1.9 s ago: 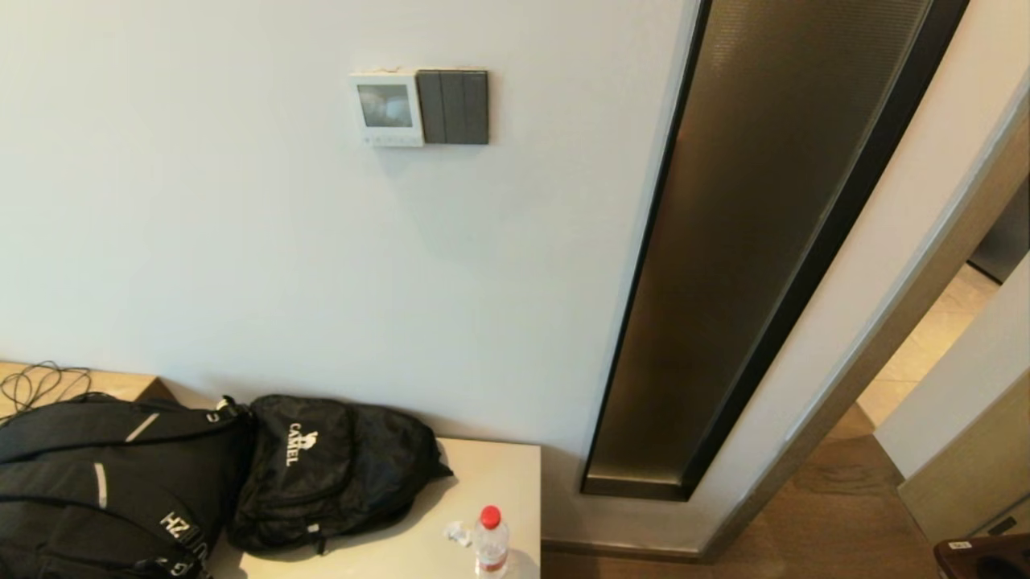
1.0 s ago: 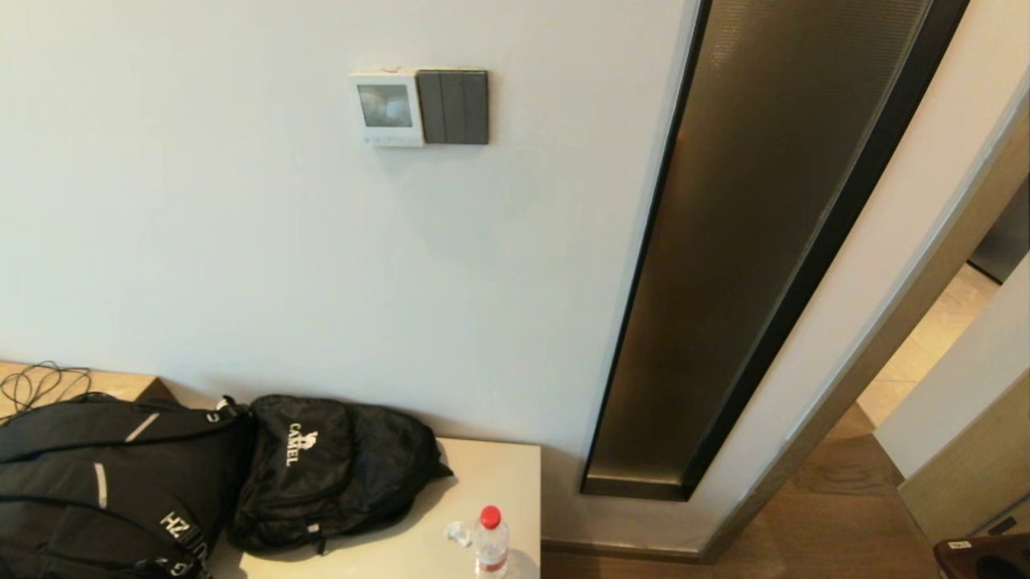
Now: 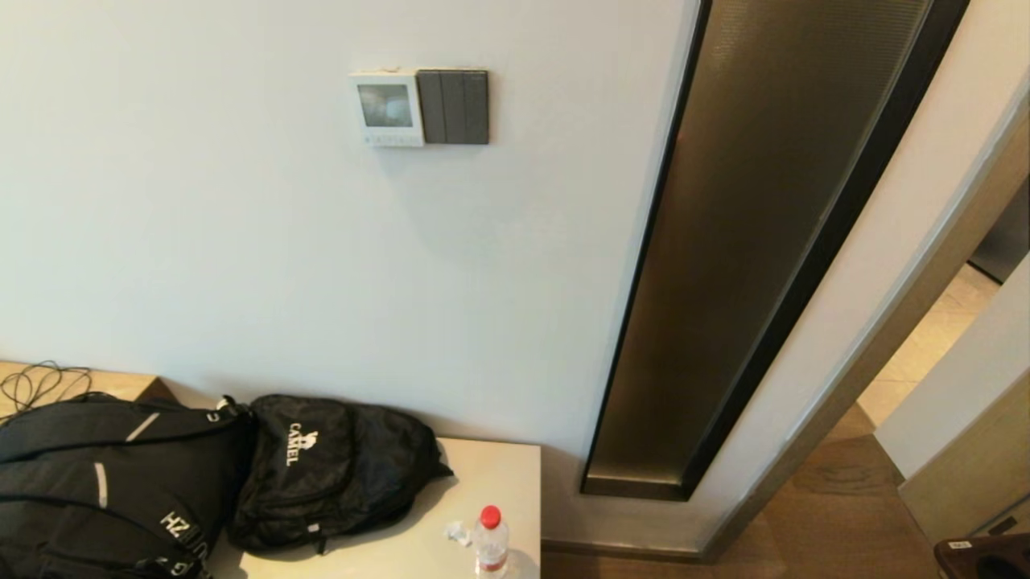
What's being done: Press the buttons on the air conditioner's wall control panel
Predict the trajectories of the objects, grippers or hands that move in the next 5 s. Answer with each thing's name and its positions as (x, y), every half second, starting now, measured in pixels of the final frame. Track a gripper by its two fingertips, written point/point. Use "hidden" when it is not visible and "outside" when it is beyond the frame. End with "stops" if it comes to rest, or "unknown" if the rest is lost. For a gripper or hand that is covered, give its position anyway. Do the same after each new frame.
robot's left gripper: outside (183, 134)/(184, 134) (369, 102)/(371, 102) (429, 128)/(430, 128) (428, 143)/(429, 143) (415, 131)/(416, 130) (416, 131)/(418, 131) (413, 135)/(415, 135) (384, 130)/(385, 130) stops

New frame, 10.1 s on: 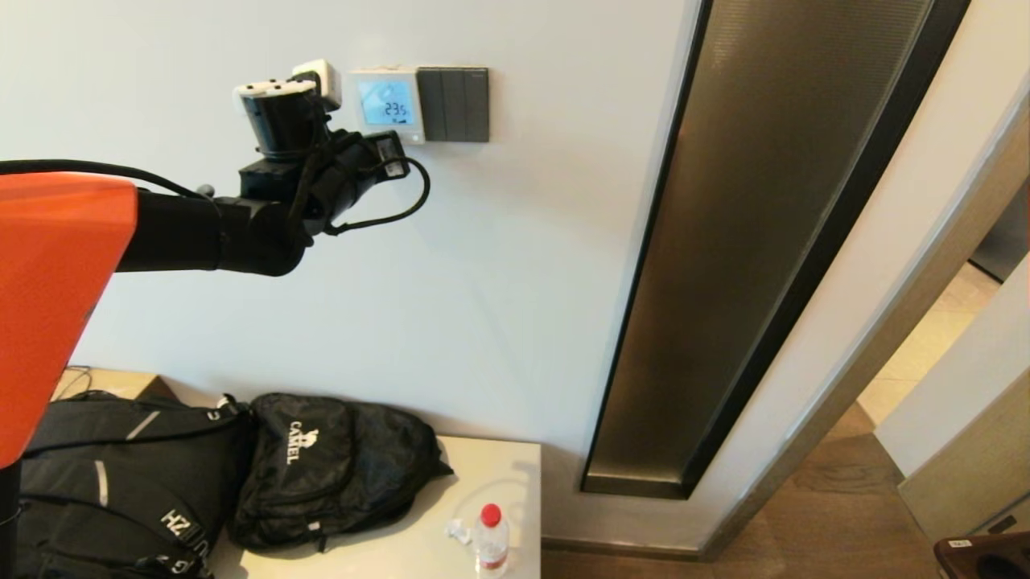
robot's left gripper: (388, 130)/(389, 130) (386, 130)/(387, 130) (379, 128)/(380, 128) (391, 133)/(392, 133) (396, 134)/(397, 134) (383, 138)/(384, 138) (337, 179)/(339, 179) (215, 277)/(217, 277) (26, 390)/(29, 390) outside outside

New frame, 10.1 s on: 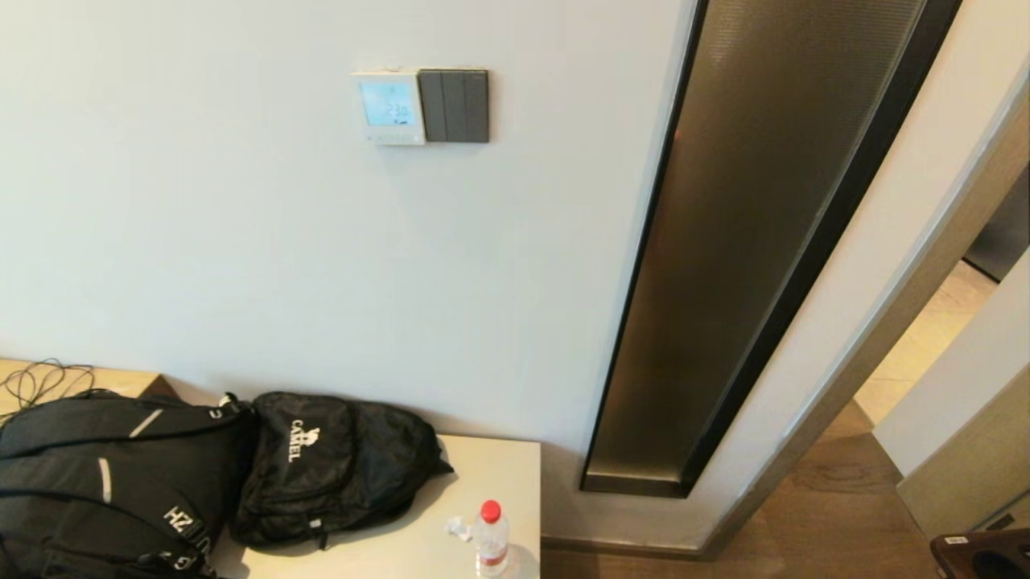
robot's left gripper: outside outside outside outside (56, 25)/(58, 25) (254, 71)/(256, 71) (355, 96)/(356, 95) (388, 114)/(389, 114) (420, 127)/(422, 127) stops

